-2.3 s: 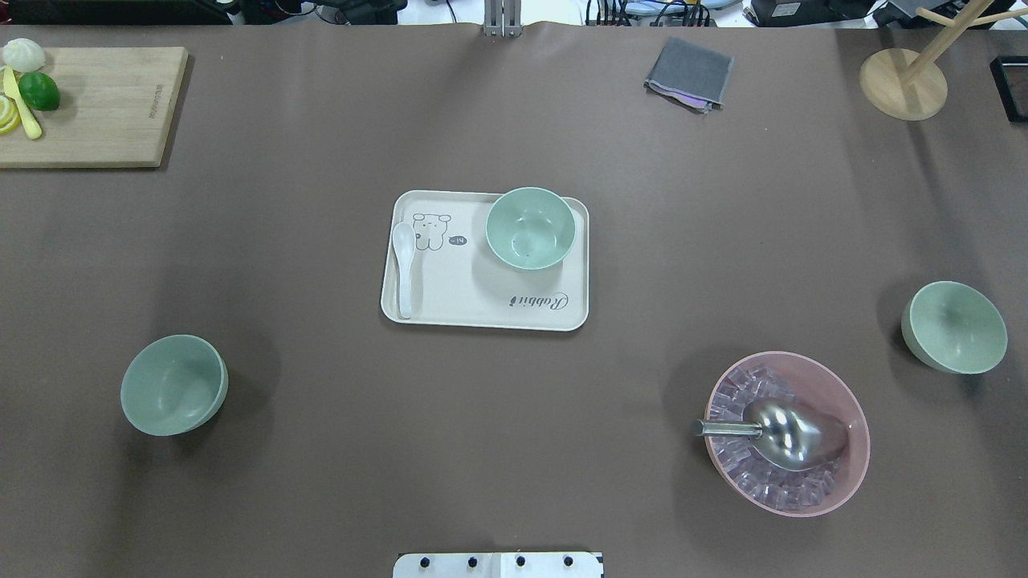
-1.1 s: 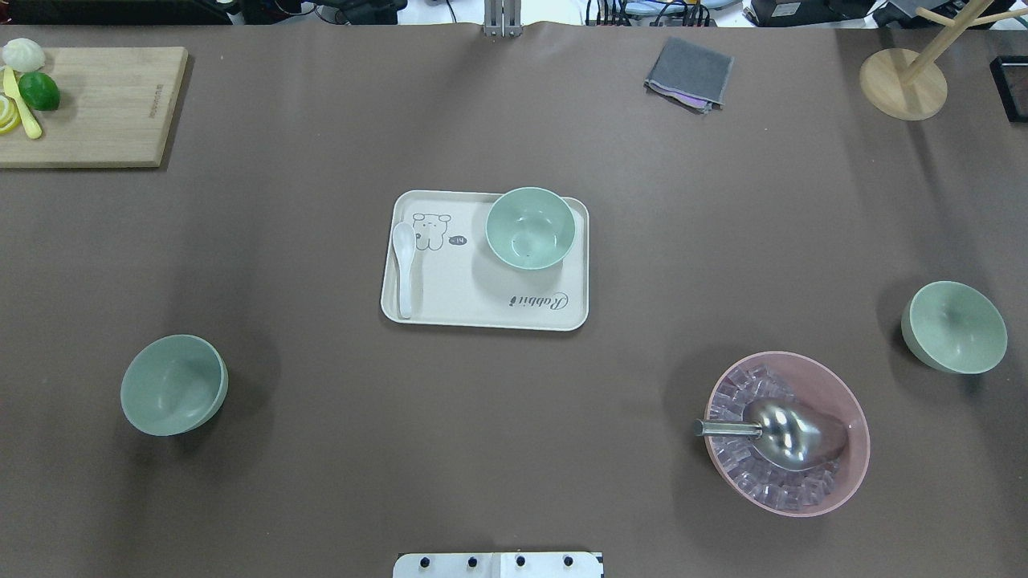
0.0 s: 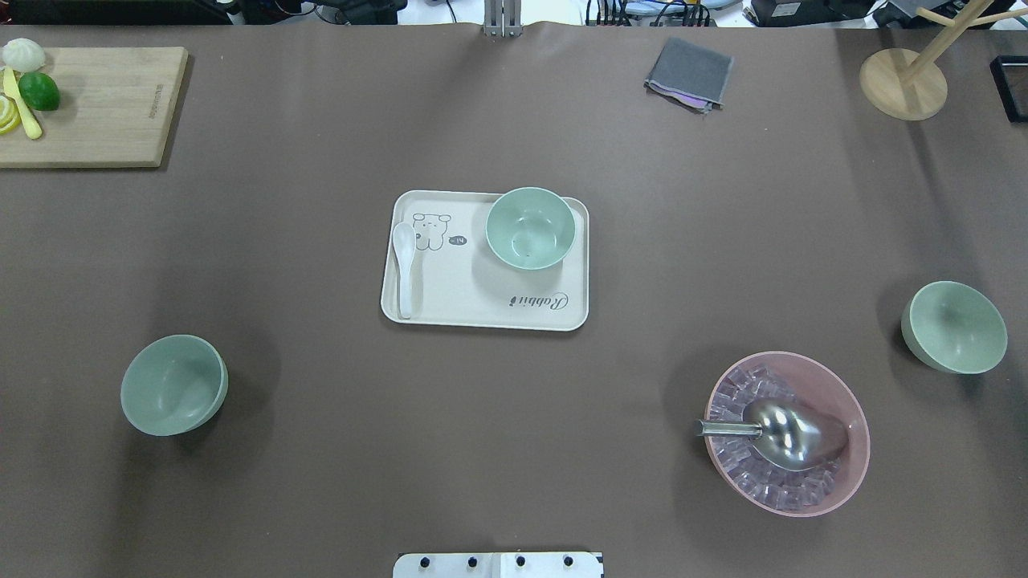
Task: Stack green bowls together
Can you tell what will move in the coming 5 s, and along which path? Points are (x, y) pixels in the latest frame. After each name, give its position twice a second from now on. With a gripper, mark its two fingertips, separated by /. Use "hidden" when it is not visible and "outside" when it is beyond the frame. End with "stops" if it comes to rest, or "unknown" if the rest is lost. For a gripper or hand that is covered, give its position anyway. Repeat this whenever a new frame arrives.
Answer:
green bowl: (174, 385) (174, 385) (174, 385) (174, 385) (174, 385) (174, 385) (174, 385) (192, 377) (229, 359) (333, 299) (432, 225)
robot's left gripper: outside outside outside outside outside/(35, 236) (59, 279)/(118, 278) (111, 327)/(166, 332) (129, 353)/(163, 357) (172, 355)/(174, 355) (287, 302)/(289, 302) (397, 223)/(399, 223)
robot's right gripper: outside outside outside (937, 198)/(998, 194) (856, 200)/(918, 198) (899, 252)/(962, 248) (928, 269)/(991, 263) (938, 267)/(1002, 262) (971, 276)/outside (1000, 297)/outside (999, 308)/outside

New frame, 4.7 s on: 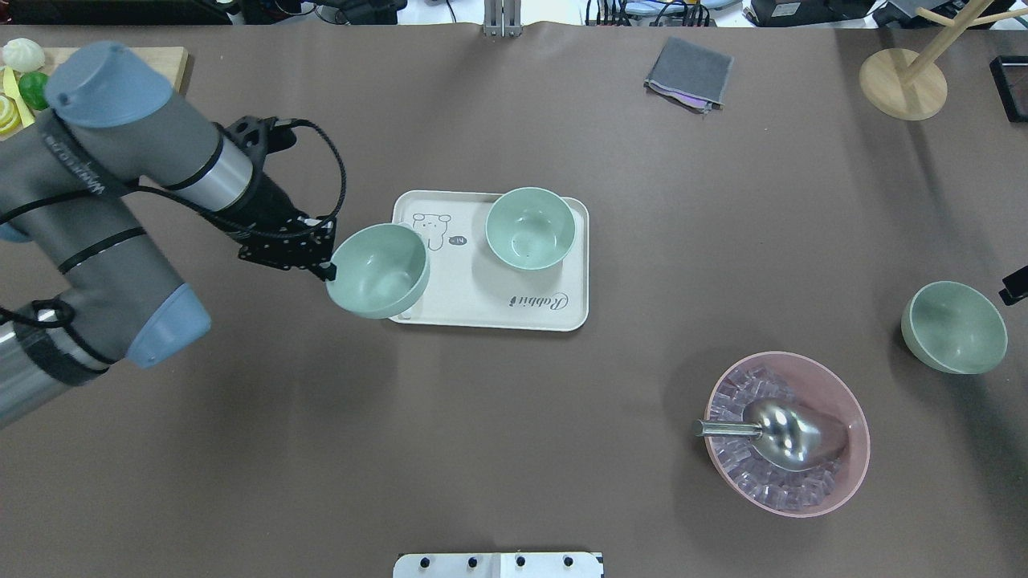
green bowl: (377, 271) (462, 199) (497, 163) (516, 162) (525, 196) (532, 225) stops
green bowl: (954, 328) (954, 328) (954, 328) (954, 328) (954, 328) (954, 328) (951, 329) (945, 324) (937, 318) stops
robot's left gripper: (333, 273)/(335, 272) (419, 203)/(421, 202) (447, 164)/(449, 163) (477, 167)/(479, 167) (480, 196)/(482, 195) (478, 220)/(494, 215) (463, 209)/(517, 189) (455, 173)/(514, 148) (445, 169)/(504, 142) stops
robot's right gripper: (1003, 302)/outside (992, 313)/outside (972, 313)/(1026, 303) (964, 313)/(1015, 303) (963, 312)/(1013, 303) (964, 313)/(1009, 305) (967, 314)/(998, 309) (980, 313)/(982, 313) (972, 308)/(977, 307) (961, 312)/(996, 306) (970, 309)/(975, 308)

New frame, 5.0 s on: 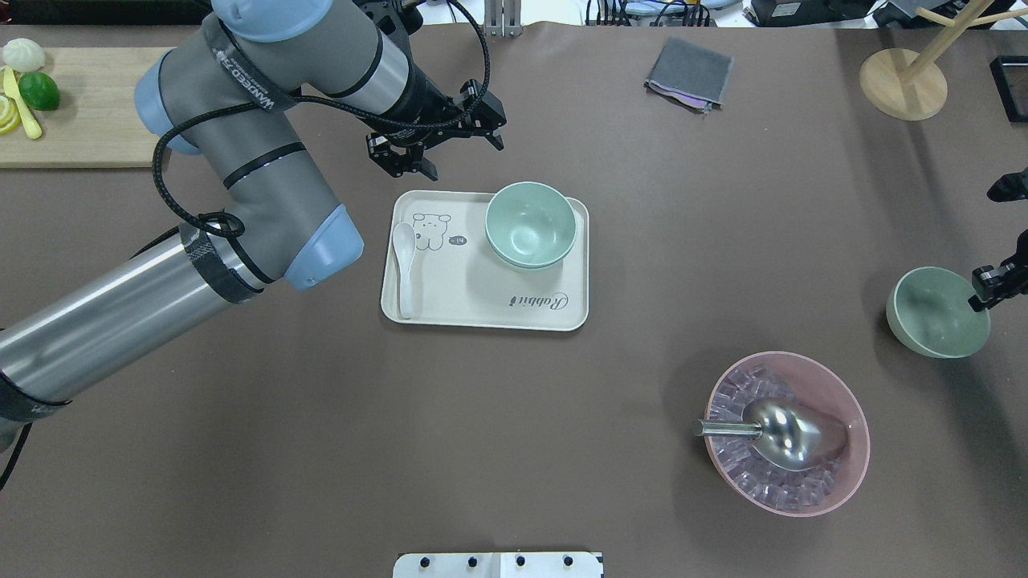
green bowl: (938, 311) (900, 292) (798, 229) (696, 165) (601, 165) (544, 175) (532, 186) (533, 208) (533, 217) stops
robot's left gripper: (438, 173)/(497, 145) (398, 182)/(458, 156) (262, 212)/(321, 200) (116, 228)/(175, 235) (36, 236)/(94, 253) (29, 238)/(87, 255) (26, 235)/(85, 252) (20, 231)/(80, 247) outside/(26, 227) outside outside
robot's right gripper: (970, 309)/(977, 308) (945, 292)/(947, 291) (858, 199)/(860, 199) (739, 169)/(741, 169) (624, 182)/(627, 182) (586, 192)/(588, 193) (576, 200)/(580, 201) (569, 185)/(608, 200) (748, 131)/(802, 151) (988, 187)/outside outside

